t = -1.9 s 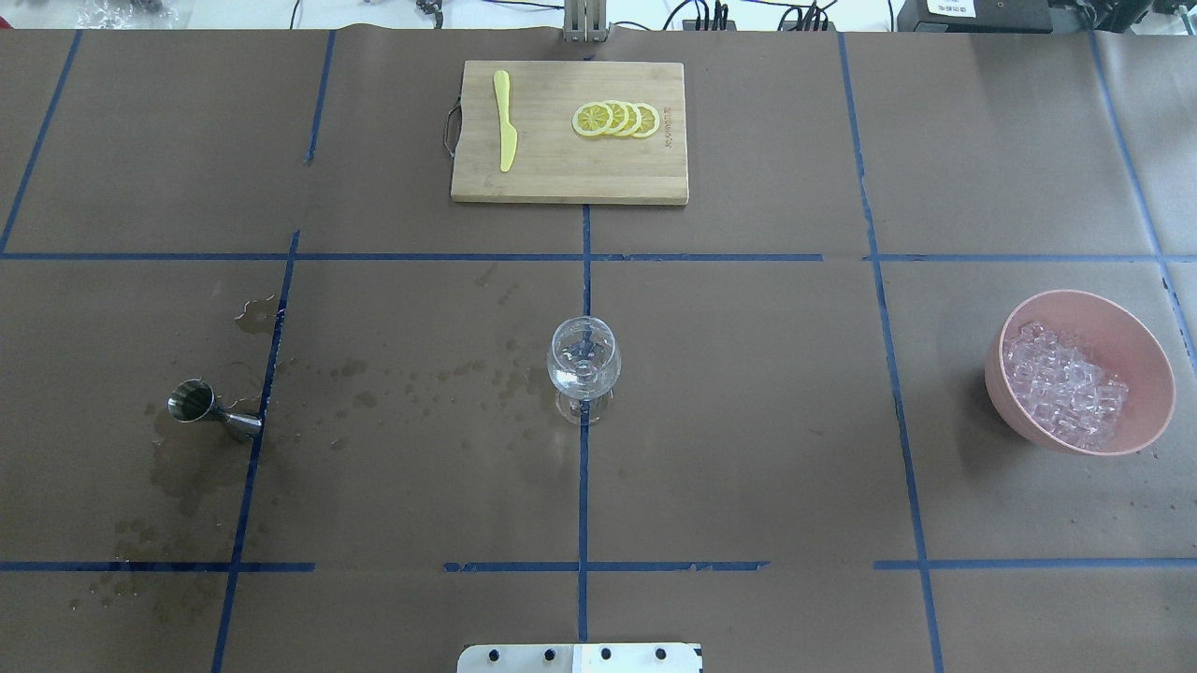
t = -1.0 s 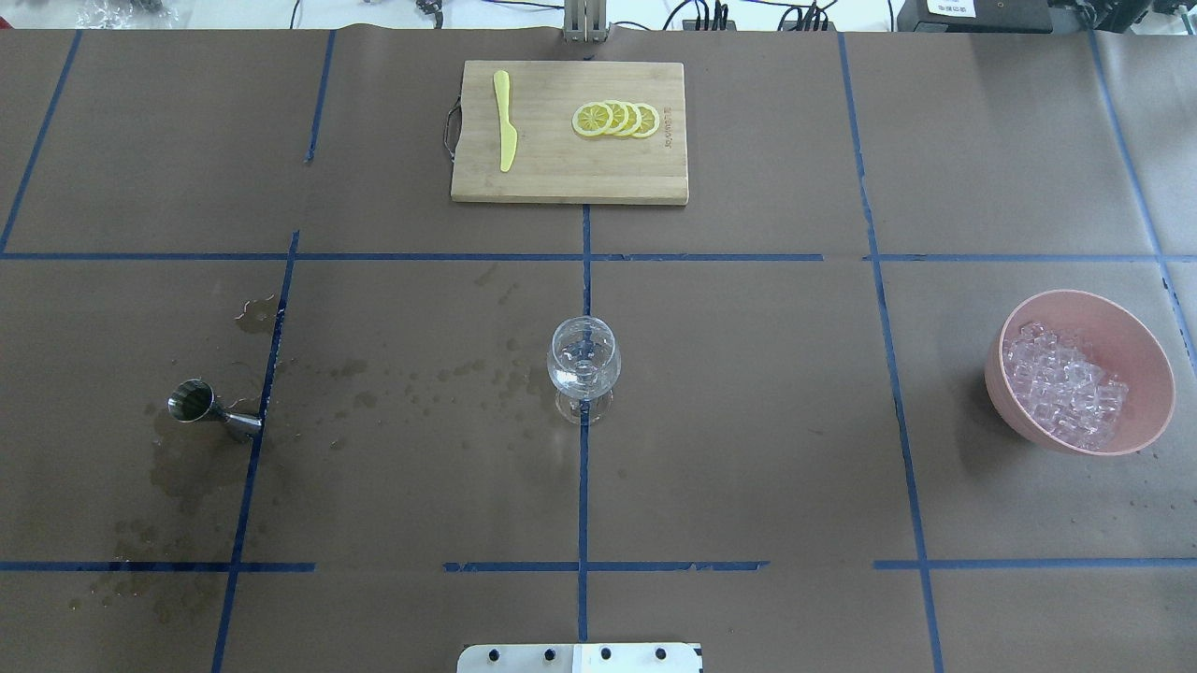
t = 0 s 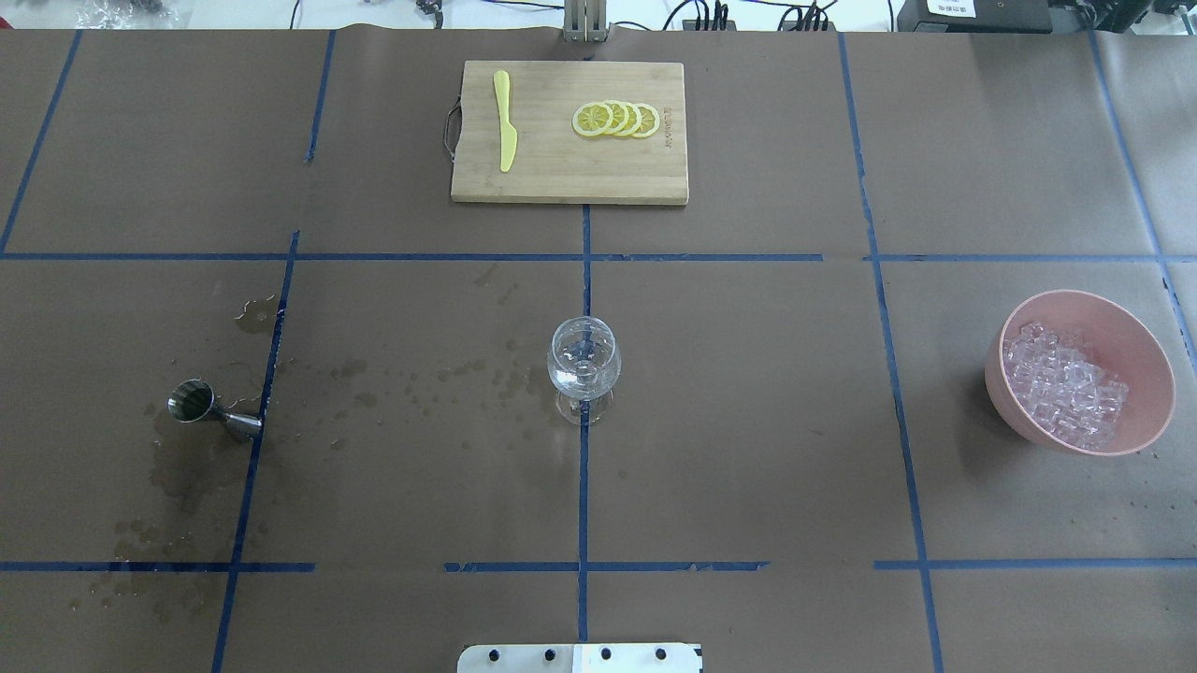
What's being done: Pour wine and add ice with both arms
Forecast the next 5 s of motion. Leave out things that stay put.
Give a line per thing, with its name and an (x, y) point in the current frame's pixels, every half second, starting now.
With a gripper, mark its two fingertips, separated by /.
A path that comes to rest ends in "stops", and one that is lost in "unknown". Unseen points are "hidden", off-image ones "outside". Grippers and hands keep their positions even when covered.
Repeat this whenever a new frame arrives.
robot's left gripper: outside outside (23, 145)/(94, 183) (154, 258)/(226, 282) (171, 325)/(244, 343) (170, 350)/(243, 366) (173, 370)/(245, 386) (175, 389)/(246, 404) (185, 398)/(241, 410) (207, 406)/(244, 414) (213, 409)/(244, 416)

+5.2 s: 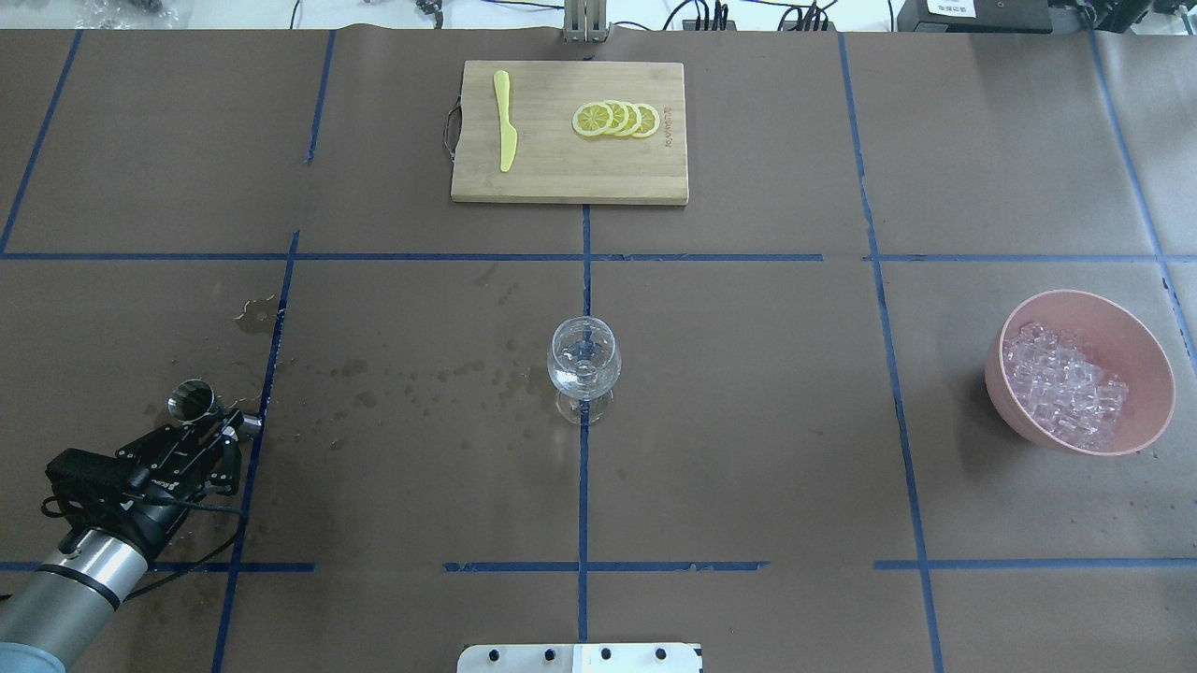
steel jigger: (213, 409) (213, 405) (211, 400) (222, 386) (279, 368) (316, 362) (348, 357) (381, 328) (414, 298) (444, 289) (473, 285)
robot's left gripper: (216, 409)/(242, 415) (221, 406)/(237, 410) (220, 398)/(235, 403) (233, 377)/(250, 386) (301, 354)/(318, 363) (333, 354)/(350, 363) (354, 351)/(370, 361) (378, 320)/(394, 330) (405, 306)/(421, 316) (445, 276)/(462, 286) (467, 276)/(484, 287)

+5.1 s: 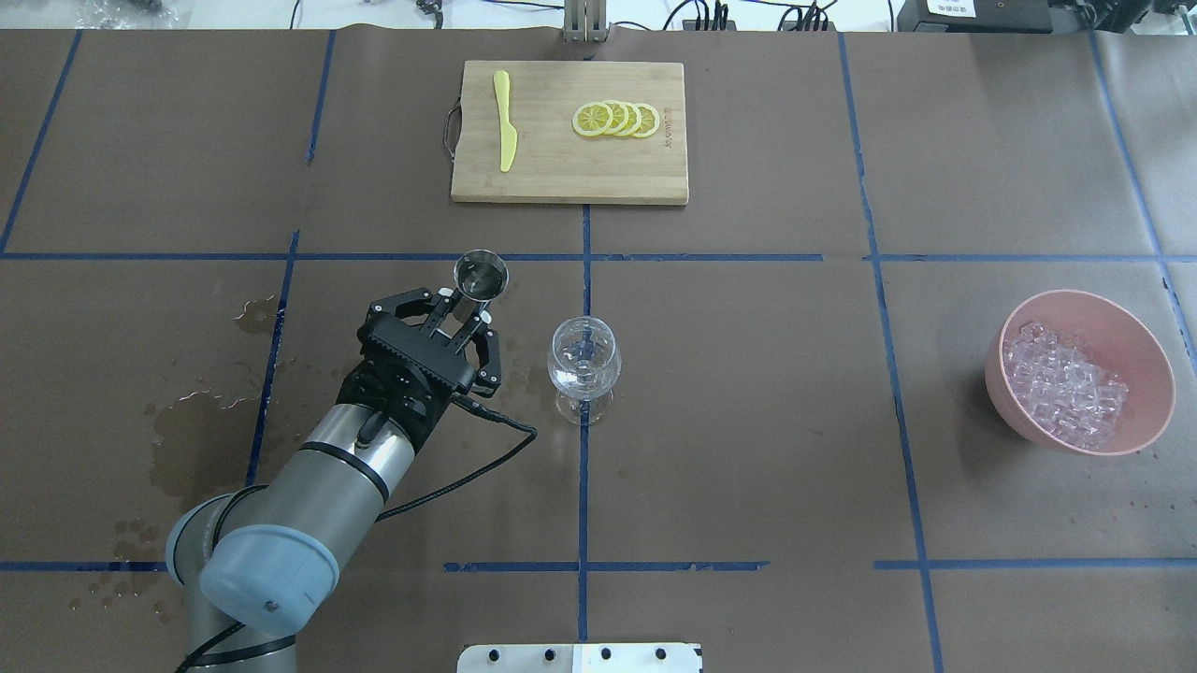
steel jigger: (477, 284) (504, 298) (524, 299) (534, 294) (535, 286) (528, 279) (519, 277) (521, 288) (528, 303) stops
robot's left gripper: (471, 280)/(488, 290) (496, 295)/(513, 307) (515, 286)/(530, 300) (516, 277)/(528, 293) (523, 265)/(532, 280) (520, 257)/(527, 272) (508, 254)/(514, 269) (505, 267)/(508, 281) (518, 280)/(521, 293) (525, 281)/(528, 295) (518, 272)/(526, 286)

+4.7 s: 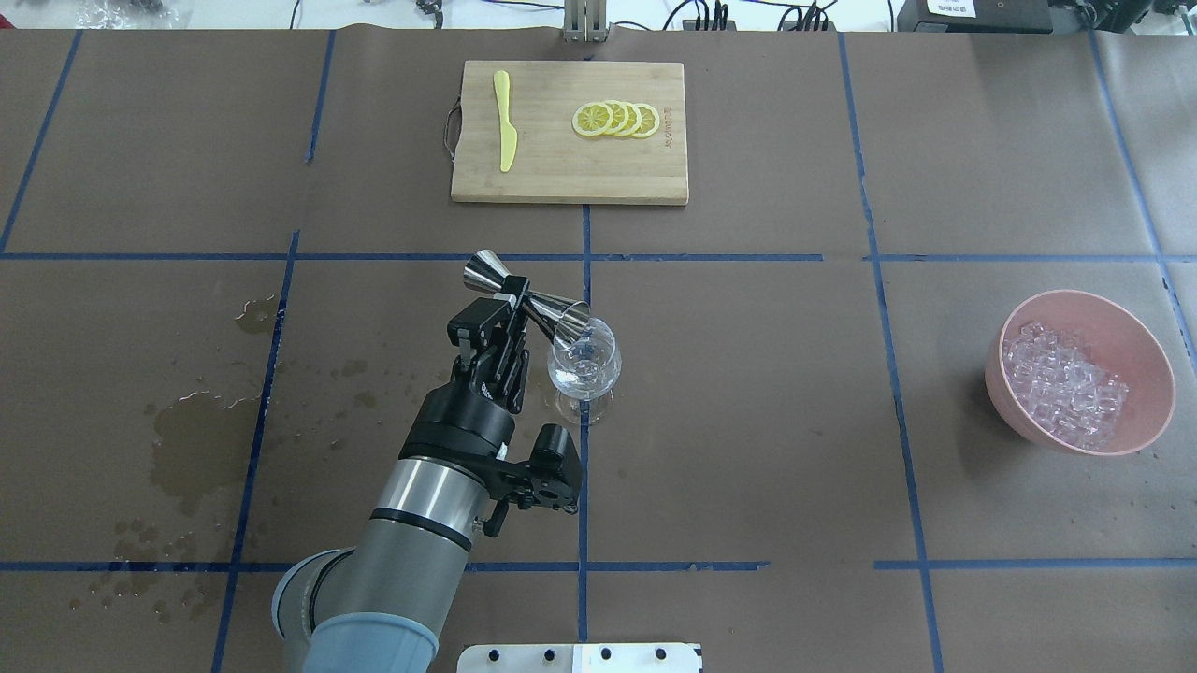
steel jigger: (529, 301) (524, 298) (465, 303) (399, 308) (328, 330) (256, 353) (203, 360) (186, 369) (196, 381) (207, 386) (217, 389)
robot's left gripper: (523, 278)/(527, 292) (514, 272)/(523, 287) (463, 276)/(473, 290) (377, 284)/(389, 298) (301, 306)/(316, 320) (246, 332)/(262, 347) (207, 344)/(224, 357) (197, 362)/(213, 374) (212, 384)/(226, 392) (213, 390)/(226, 397) (229, 389)/(242, 396)

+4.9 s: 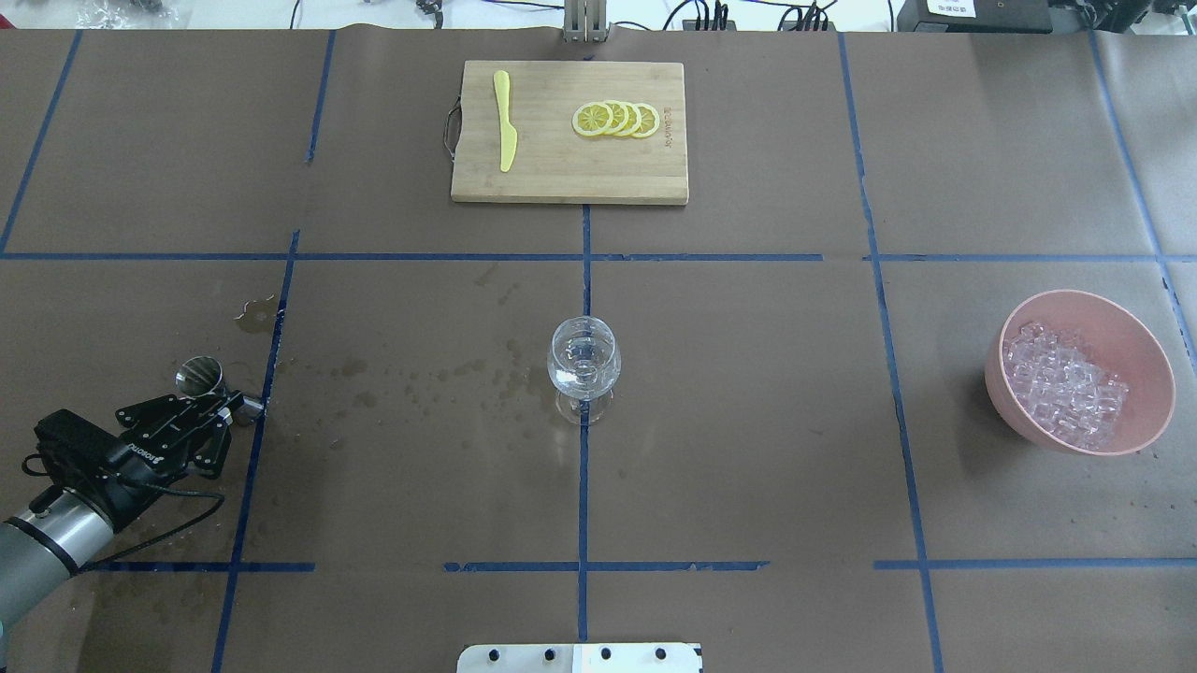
robot's left gripper: (228, 389)/(242, 396) (229, 388)/(242, 396) (226, 388)/(241, 396) (216, 383)/(248, 400) (174, 363)/(237, 391) (144, 336)/(211, 364) (122, 300)/(192, 332) (77, 186)/(152, 232) (1, 52)/(82, 108) outside outside

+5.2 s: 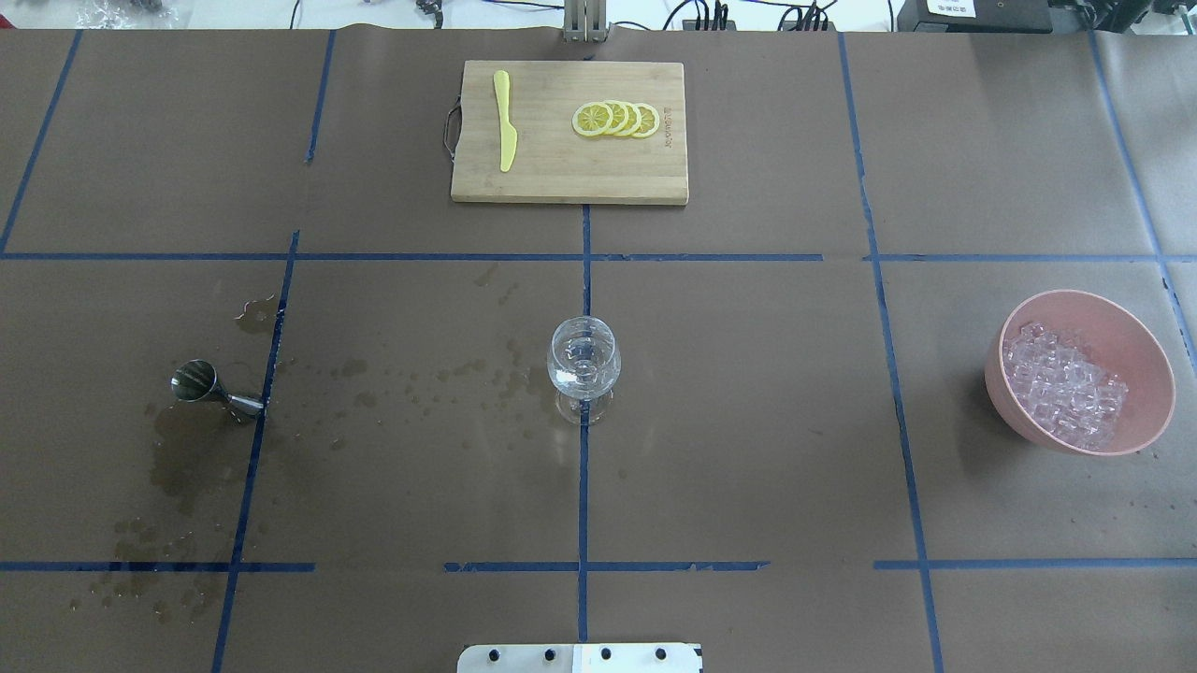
clear ice cube: (1066, 376) (1066, 376) (1066, 376) (1066, 376) (1066, 376) (1066, 376) (1066, 376) (1066, 376) (1066, 375) (1064, 358) (1042, 297)
robot's right gripper: outside outside outside outside (1145, 316)/outside (1090, 337)/(1167, 330) (1065, 362)/(1132, 355) (1056, 376)/(1113, 370) (1069, 378)/(1098, 374) (1073, 360)/(1092, 357) (1035, 278)/(1053, 275)

